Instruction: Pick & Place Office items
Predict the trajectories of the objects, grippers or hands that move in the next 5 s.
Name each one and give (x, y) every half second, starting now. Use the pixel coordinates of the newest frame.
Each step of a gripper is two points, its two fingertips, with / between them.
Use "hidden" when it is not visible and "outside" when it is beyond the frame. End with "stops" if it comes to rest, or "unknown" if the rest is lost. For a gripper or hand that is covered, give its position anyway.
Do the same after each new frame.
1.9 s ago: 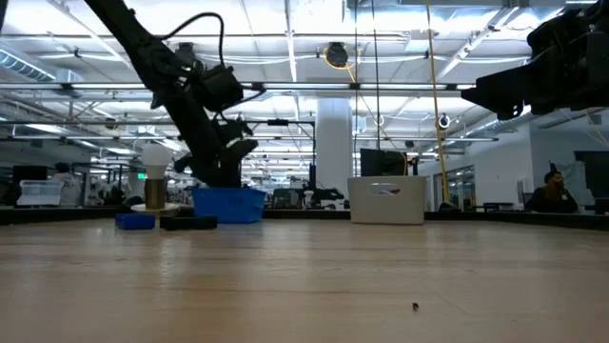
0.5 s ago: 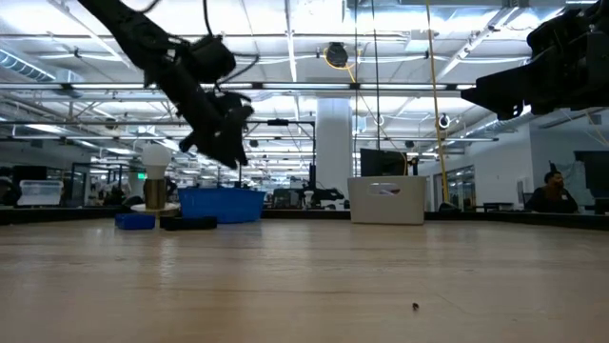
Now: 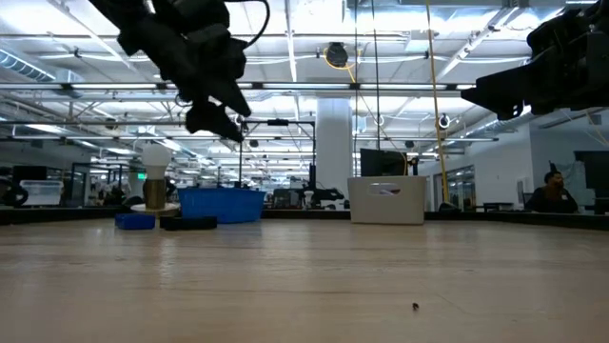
robot's left gripper: (239, 136)/(245, 114) (159, 164)/(158, 158) (140, 176)/(139, 186) (138, 191)/(136, 204) (118, 207)/(120, 211) (130, 209)/(131, 203) (153, 201)/(133, 202) (142, 217)/(119, 221) (140, 222)/(118, 227) (129, 225)/(123, 225) (132, 223)/(131, 224)

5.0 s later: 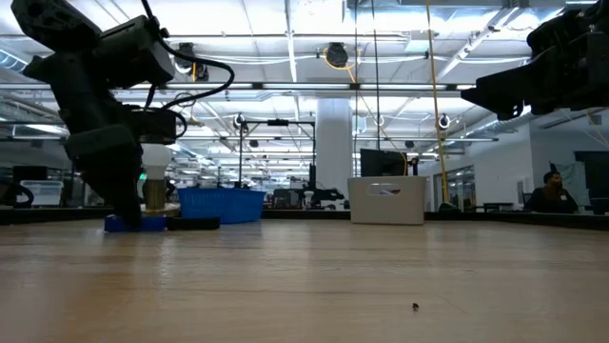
blue stapler: (135, 223) (145, 211) (176, 166) (213, 124) (220, 142) (220, 175) (222, 182) hidden hidden hidden hidden
robot's left gripper: (132, 223)/(131, 224) (141, 214)/(140, 215) (179, 163)/(182, 163) (211, 121)/(218, 119) (210, 131)/(218, 128) (214, 175)/(223, 172) (215, 181)/(225, 177) (214, 188)/(226, 184) (223, 177)/(238, 169) (241, 126)/(246, 113) (214, 136)/(219, 131)

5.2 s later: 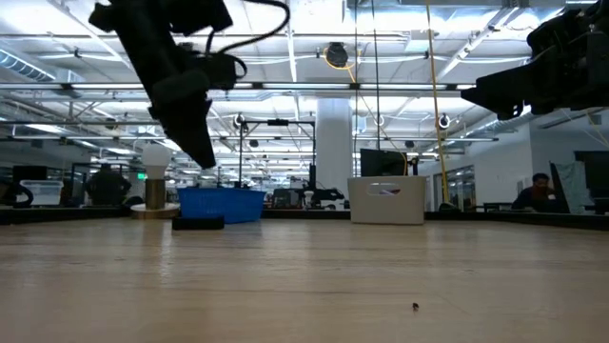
black stapler: (198, 224) (198, 224) (198, 224) (198, 224) (200, 223) (204, 218) (209, 201) (215, 181) (222, 161) (225, 164) (222, 183)
robot's left gripper: (207, 162)/(211, 161) (199, 201)/(204, 206) (190, 216)/(193, 221) (192, 218)/(194, 222) (194, 218)/(194, 222) (198, 217)/(198, 219) (211, 179)/(211, 179) (232, 151)/(233, 148) (233, 132)/(237, 128) (217, 172)/(224, 170) (214, 186)/(222, 185)

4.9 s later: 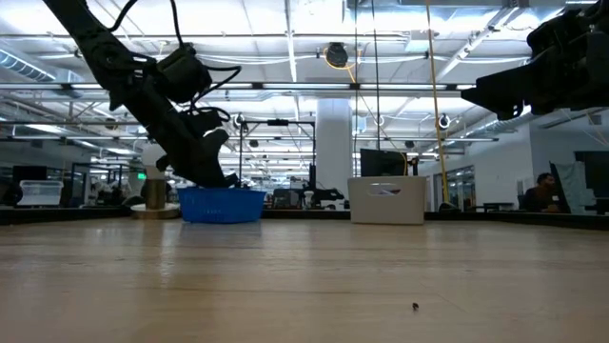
robot's left gripper: (213, 186)/(222, 185) (213, 186)/(223, 185) (216, 168)/(229, 163) (201, 79)/(206, 60) (154, 56)/(152, 38) (147, 58)/(139, 40) (148, 61)/(141, 43) (147, 42)/(122, 17) (139, 61)/(109, 41) (145, 75)/(117, 59) (148, 79)/(124, 67)

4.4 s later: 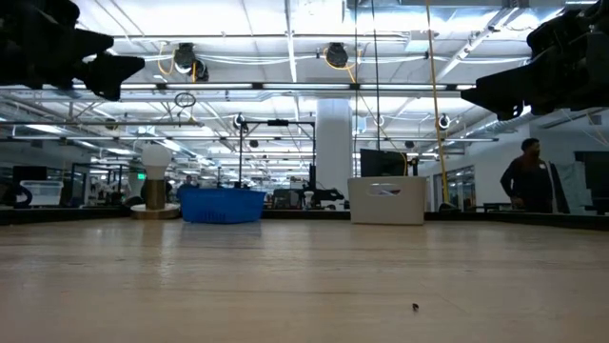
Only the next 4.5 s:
robot's left gripper: (143, 65)/(116, 47) (148, 80)/(124, 68) stops

